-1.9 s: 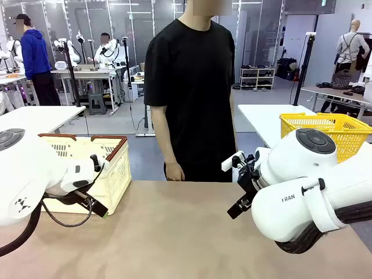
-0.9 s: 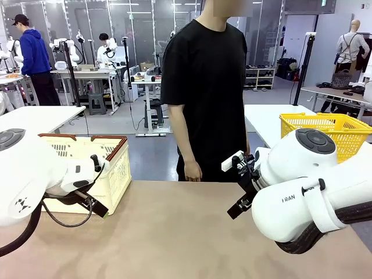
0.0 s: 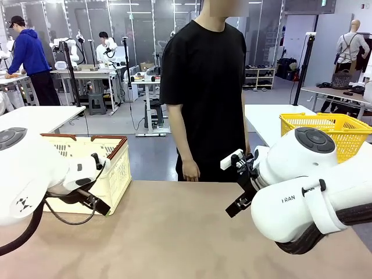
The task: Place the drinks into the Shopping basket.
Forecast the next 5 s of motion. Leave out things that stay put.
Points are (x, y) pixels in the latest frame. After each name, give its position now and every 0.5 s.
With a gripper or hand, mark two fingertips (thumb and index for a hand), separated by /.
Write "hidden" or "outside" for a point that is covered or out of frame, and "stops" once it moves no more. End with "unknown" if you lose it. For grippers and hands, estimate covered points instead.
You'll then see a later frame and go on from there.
green soda can: hidden hidden hidden hidden hidden hidden (287, 98) (269, 105) (230, 129) (201, 175) (185, 210)
hand on the left: (199, 176)/(196, 183) (234, 146)/(235, 155) outside outside outside outside (290, 98)/(296, 102) (270, 105)/(276, 108) (229, 126)/(234, 131) (198, 166)/(201, 178) (182, 199)/(181, 213)
hand on the right: (246, 153)/(249, 159) outside outside outside outside outside (288, 91)/(297, 95) outside (244, 158)/(246, 164) (232, 156)/(235, 161) (226, 150)/(227, 155)
robot's left gripper: (107, 213)/(87, 201) (130, 195)/(103, 191) (146, 185)/(116, 186) (143, 185)/(111, 186) (111, 188)/(80, 181) (79, 180)/(49, 175) (62, 198)/(34, 191) (53, 200)/(25, 195) stops
robot's right gripper: (251, 199)/(230, 213) (235, 178)/(208, 187) (235, 171)/(202, 175) (239, 170)/(206, 175) (247, 159)/(216, 165) (268, 174)/(239, 177) (274, 189)/(247, 188) stops

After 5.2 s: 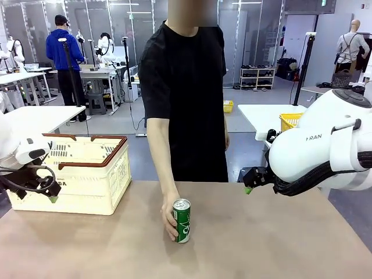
green soda can: hidden hidden hidden hidden hidden hidden (301, 102) (268, 108) (220, 116) (202, 117) (197, 117)
hand on the left: (180, 210)/(177, 224) (208, 167)/(207, 173) (201, 173)/(199, 178) (195, 173)/(193, 179) (187, 174)/(185, 180) (177, 175)/(176, 181) (174, 176)/(172, 181) (191, 148)/(192, 158) (212, 111)/(217, 126) (199, 110)/(201, 125) (192, 111)/(196, 125)
hand on the right: (226, 146)/(226, 151) (239, 151)/(241, 156) (244, 152)/(245, 157) (282, 120)/(288, 120) (293, 117)/(300, 116) (294, 122)/(302, 122) (296, 107)/(306, 102) (274, 102)/(278, 103) (236, 110)/(233, 123) (210, 109)/(213, 125) (204, 108)/(207, 124)
robot's left gripper: (54, 200)/(26, 196) (54, 200)/(26, 196) (62, 202)/(37, 194) (98, 194)/(82, 178) (120, 193)/(116, 172) (120, 191)/(116, 170) (127, 190)/(124, 169) (156, 200)/(161, 181) (175, 200)/(181, 181) (180, 201)/(186, 182) (180, 205)/(185, 187)

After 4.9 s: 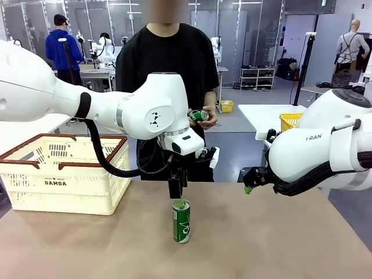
green soda can: (181, 221) (181, 221) (181, 221) (181, 221) (181, 221) (182, 221) (182, 218) (183, 209) (177, 179) (174, 159) (170, 155)
green soda can: (196, 116) (198, 122) (198, 125) (201, 126) (206, 127) (207, 128) (202, 129) (195, 129) hidden (194, 128) (196, 127)
hand on the left: (191, 109)/(195, 123) (193, 117)/(199, 130) (194, 122)/(202, 133) (196, 123)/(204, 134) (202, 123)/(208, 134) (204, 124)/(208, 135) (198, 123)/(203, 135) (191, 123)/(196, 134) (190, 123)/(195, 135) (192, 123)/(196, 135) (193, 122)/(198, 134)
hand on the right: (204, 108)/(207, 124) (202, 112)/(208, 126) (201, 115)/(209, 127) (203, 115)/(211, 127) (210, 115)/(218, 128) (216, 117)/(221, 130) (211, 119)/(217, 132) (205, 121)/(211, 133) stops
robot's left gripper: (180, 203)/(185, 185) (180, 210)/(184, 193) (177, 214)/(181, 197) (179, 216)/(182, 199) (182, 220)/(185, 203) (182, 221)/(184, 209) (184, 218)/(184, 215) (185, 216)/(187, 205) (176, 179)/(178, 168) (173, 154)/(176, 144) (173, 157)/(176, 146)

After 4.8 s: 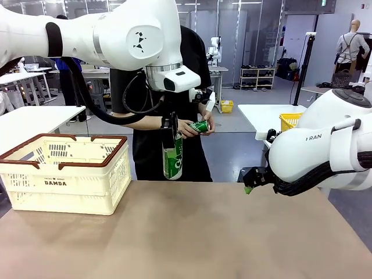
green soda can: (173, 156) (167, 153) (144, 136) (92, 108) (60, 113) (55, 121) (56, 124) (56, 133) (56, 151) (56, 164) (55, 173)
green soda can: (196, 127) (196, 127) (196, 127) (195, 127) (193, 127) (195, 126) (195, 126) (195, 123) (199, 130) (213, 135) (234, 137)
hand on the left: (193, 122)/(198, 134) (194, 121)/(198, 134) (194, 121)/(198, 134) (192, 121)/(196, 134) (191, 119)/(195, 134) (194, 120)/(197, 133) (192, 120)/(197, 132) (190, 119)/(195, 129) (195, 125)/(199, 137) (210, 129)/(213, 141) (230, 133)/(234, 144)
hand on the right: (203, 119)/(209, 131) (204, 119)/(209, 132) (204, 119)/(209, 132) (203, 118)/(208, 133) (202, 118)/(206, 133) (203, 117)/(208, 131) (202, 116)/(208, 130) (201, 115)/(208, 127) (209, 124)/(215, 135) outside outside
robot's left gripper: (173, 155)/(175, 145) (174, 157)/(176, 147) (147, 135)/(148, 126) (94, 108)/(92, 100) (64, 110)/(57, 105) (62, 117)/(51, 115) (62, 121)/(51, 119) (63, 129)/(52, 127) (64, 148)/(53, 148) (64, 158)/(53, 158) (63, 166)/(51, 166)

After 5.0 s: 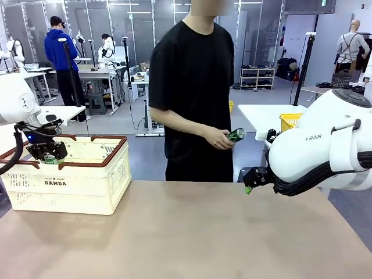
green soda can: (234, 137) (244, 143) (252, 159) (275, 199) (290, 225) (293, 232) stops
hand on the left: (230, 133)/(234, 144) (243, 136)/(243, 150) (251, 151)/(249, 166) (269, 187)/(270, 204) (283, 210)/(285, 229) (286, 216)/(289, 237) (276, 200)/(279, 213) (234, 185)/(232, 193) (209, 179)/(206, 186) (208, 177)/(205, 184) (204, 177)/(201, 183)
robot's left gripper: (63, 166)/(51, 166) (64, 172)/(53, 173) (64, 172)/(53, 173) (64, 173)/(53, 174) (66, 171)/(49, 172) (66, 167)/(47, 168) (66, 165)/(47, 166) (66, 166)/(47, 166) (66, 166)/(47, 166) (64, 160)/(46, 160) (61, 147)/(45, 141)

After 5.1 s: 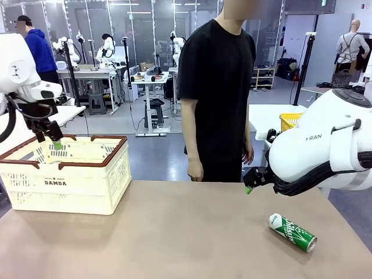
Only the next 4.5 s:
blue drink can: hidden hidden hidden (302, 101) (274, 108) (227, 121) (202, 125) (194, 122) stops
hand on the left: (202, 177)/(199, 183) (191, 177)/(188, 184) (186, 178)/(181, 184) (187, 178)/(184, 183) (194, 163)/(191, 169) (204, 140)/(201, 145) (198, 126)/(200, 133) (188, 117)/(194, 129) (188, 116)/(195, 129) (191, 118)/(197, 129)
hand on the right: (244, 157)/(247, 164) (283, 109)/(292, 105) (298, 118)/(307, 118) (299, 104)/(309, 99) (271, 102)/(282, 100) (227, 113)/(237, 120) (204, 116)/(212, 128) (198, 113)/(203, 126) (197, 111)/(203, 125) (199, 111)/(206, 124)
robot's left gripper: (57, 149)/(43, 142) (36, 184)/(25, 171) (31, 205)/(22, 192) stops
robot's right gripper: (274, 192)/(248, 190) (275, 192)/(248, 190) (275, 192)/(248, 190) (275, 192)/(248, 191) (306, 202)/(280, 208) (317, 202)/(296, 215) (312, 212)/(296, 228) (303, 219)/(290, 235) (296, 224)/(283, 239) (291, 226)/(284, 235)

